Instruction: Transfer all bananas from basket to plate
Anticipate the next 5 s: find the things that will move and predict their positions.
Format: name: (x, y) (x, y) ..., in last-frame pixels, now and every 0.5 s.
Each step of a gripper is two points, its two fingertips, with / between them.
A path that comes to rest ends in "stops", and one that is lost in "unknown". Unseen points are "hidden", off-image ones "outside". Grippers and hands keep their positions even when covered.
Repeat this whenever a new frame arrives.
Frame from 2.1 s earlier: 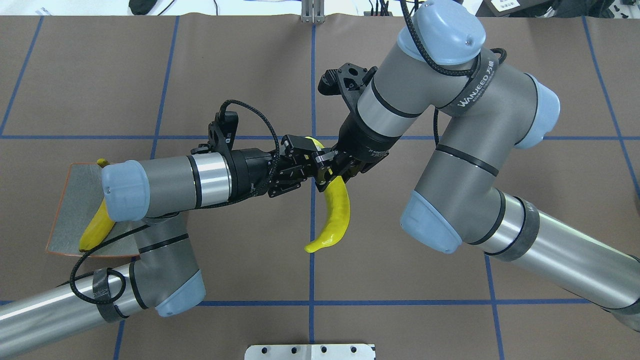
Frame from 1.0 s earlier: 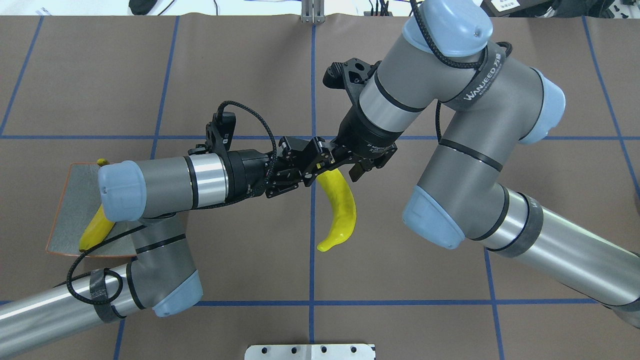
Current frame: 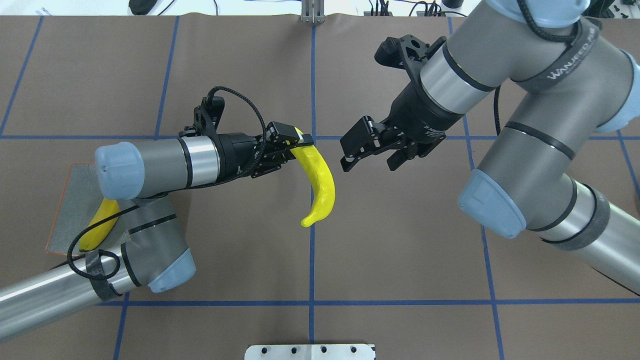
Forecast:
yellow banana: (319, 177) (248, 150) (157, 148) (140, 173) (126, 195) stops
robot's left gripper: (293, 142)/(302, 131) (216, 120)/(225, 109) (155, 125)/(165, 118) (127, 155)/(138, 151) (128, 170)/(140, 168) (128, 172)/(140, 170) (124, 171)/(136, 169) (111, 169)/(137, 166) (81, 148)/(112, 142) (46, 128)/(81, 125) (45, 126)/(79, 124)
robot's right gripper: (360, 162)/(402, 163) (410, 134)/(450, 140) (429, 123)/(469, 130) (423, 131)/(463, 136) (422, 133)/(462, 138) (421, 134)/(461, 139) (419, 134)/(459, 139) (420, 132)/(460, 136) (458, 111)/(498, 113) (563, 109)/(601, 102) outside

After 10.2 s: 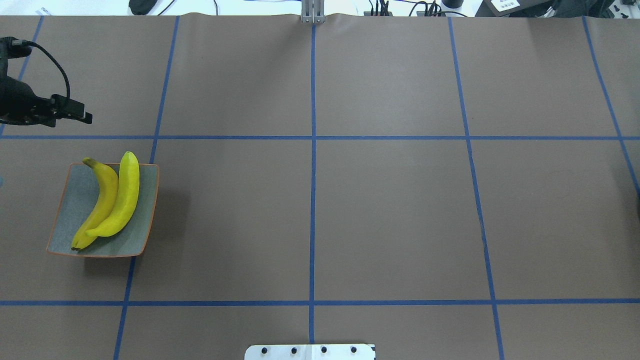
yellow banana: hidden hidden hidden hidden hidden hidden (514, 102) (472, 115) (409, 135) (384, 146) (366, 154)
robot's left gripper: (57, 123)/(91, 120) (57, 123)/(91, 121) (57, 123)/(91, 121) (57, 123)/(91, 121) (61, 120)/(95, 117) (71, 111)/(105, 106) (110, 103)/(142, 93) (187, 103)/(218, 84) (250, 108)/(278, 84) (292, 109)/(318, 81) (298, 115)/(323, 89)
robot's right gripper: outside outside outside outside outside outside (546, 103)/(560, 94) (457, 127)/(473, 122) (399, 147)/(417, 143) (381, 160)/(399, 157) (365, 166)/(383, 164)

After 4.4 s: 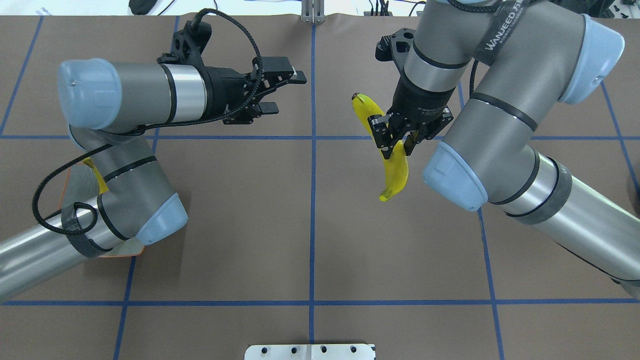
yellow banana: (387, 145) (370, 153) (359, 156) (352, 157) (350, 157) (350, 157) (350, 157) (350, 158) (352, 158) (351, 159) (344, 152)
robot's left gripper: (286, 107)/(312, 80) (297, 114)/(323, 87) (304, 123)/(331, 98) (312, 126)/(338, 101) (317, 133)/(344, 107) (327, 136)/(352, 113) (331, 134)/(354, 114) (336, 132)/(352, 117) (340, 130)/(352, 119) (338, 130)/(350, 119) (332, 127)/(344, 116)
robot's right gripper: (383, 159)/(401, 155) (368, 166)/(386, 163) (355, 166)/(373, 163) (349, 166)/(368, 163) (348, 166)/(367, 163) (348, 166)/(366, 163) (348, 166)/(366, 163) (348, 166)/(366, 163) (347, 167)/(367, 164) (340, 162)/(379, 158) (349, 157)/(395, 153)

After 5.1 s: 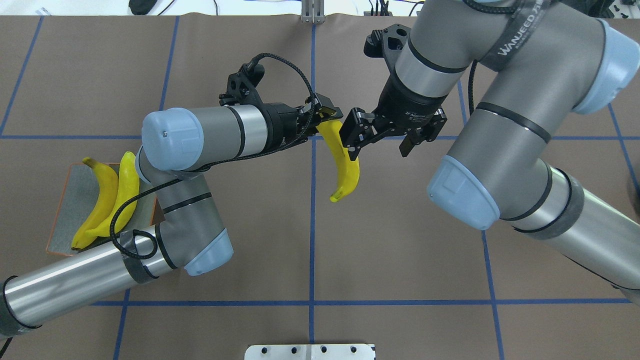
yellow banana: (342, 151) (287, 140) (234, 140) (185, 162) (136, 183) (130, 196) (132, 202) stops
robot's left gripper: (329, 124)/(341, 114) (304, 112)/(315, 101) (218, 114)/(230, 104) (172, 129)/(186, 122) (139, 153)/(155, 149) (136, 169)/(153, 167) (137, 175)/(154, 174) (135, 177)/(152, 176) (134, 178)/(150, 177) (129, 178)/(151, 178) (121, 174)/(159, 174)
robot's right gripper: (353, 157)/(400, 153) (392, 141)/(440, 140) (425, 128)/(473, 129) (432, 130)/(479, 130) (434, 131)/(480, 131) (434, 132)/(480, 131) (432, 134)/(478, 133) (430, 137)/(476, 136) stops

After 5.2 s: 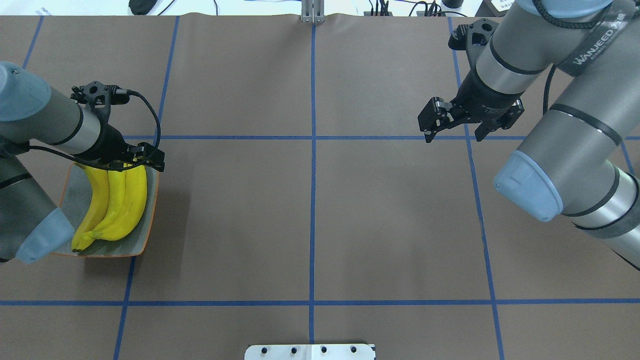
robot's left gripper: (125, 167)/(162, 168) (145, 134)/(184, 133) (168, 119)/(206, 115) (182, 111)/(220, 107) (191, 103)/(229, 99) (196, 100)/(235, 96) (199, 100)/(238, 97) stops
robot's right gripper: (429, 139)/(475, 137) (476, 124)/(521, 118) (612, 117)/outside outside outside outside outside outside outside stops

